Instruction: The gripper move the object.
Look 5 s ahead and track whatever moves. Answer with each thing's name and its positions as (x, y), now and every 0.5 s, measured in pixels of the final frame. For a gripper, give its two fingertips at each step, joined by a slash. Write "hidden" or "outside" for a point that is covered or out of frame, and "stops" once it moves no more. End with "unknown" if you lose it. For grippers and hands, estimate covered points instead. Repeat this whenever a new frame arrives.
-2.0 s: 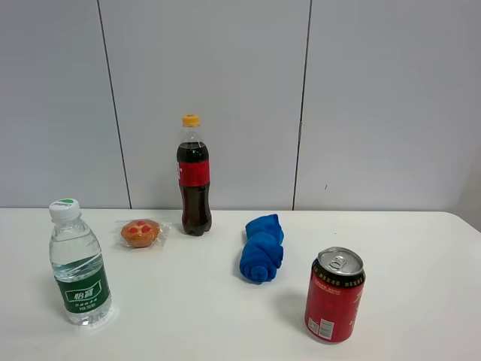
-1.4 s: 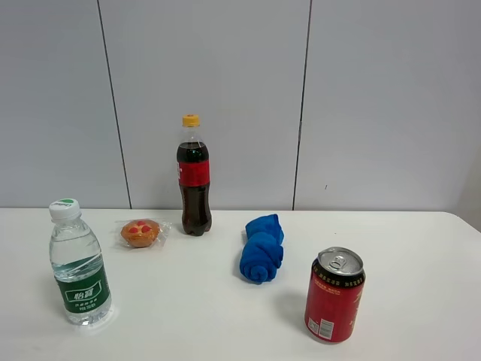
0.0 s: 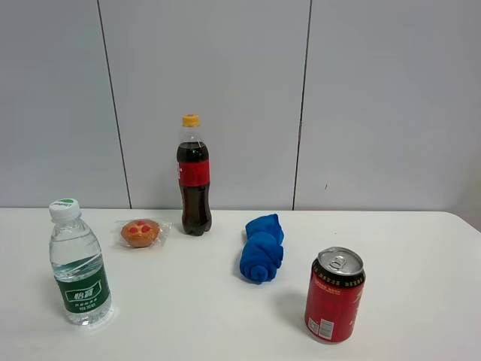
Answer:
black robot gripper: outside outside outside (98, 7)/(171, 1) (229, 54)/(307, 35) (283, 95)/(379, 84) (278, 126)/(370, 122) (267, 157)/(347, 164) (239, 165)/(308, 161) (239, 194)/(303, 192) (237, 218)/(297, 219)

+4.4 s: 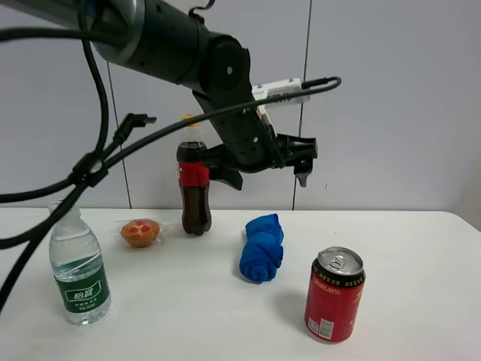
rolled blue towel: (262, 248) (262, 248) (262, 248) (262, 244) (262, 220) (261, 197) (247, 183) (229, 171) (200, 205) (181, 253) (162, 290)
black robot gripper: (240, 189)/(304, 187) (238, 213)/(298, 214) (236, 238)/(293, 241) (236, 252)/(289, 255) (242, 227)/(282, 231) (248, 203)/(275, 206) (235, 190)/(261, 194) (218, 181)/(246, 186) (188, 208)/(220, 217) (170, 257)/(201, 260) (152, 296)/(183, 296)

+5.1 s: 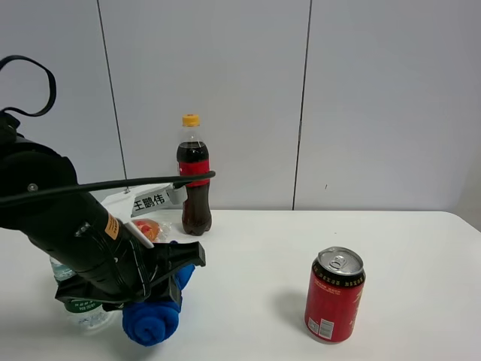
rolled blue towel: (157, 298) (169, 292) (174, 309) (177, 305) (179, 313) stops
black robot gripper: (147, 305)/(179, 305) (159, 300)/(189, 299) (165, 316)/(195, 316) (165, 312)/(199, 312) (153, 302)/(225, 289) (157, 240)/(230, 219) (147, 139)/(217, 120) (94, 52)/(163, 53) (38, 14)/(108, 32) outside outside

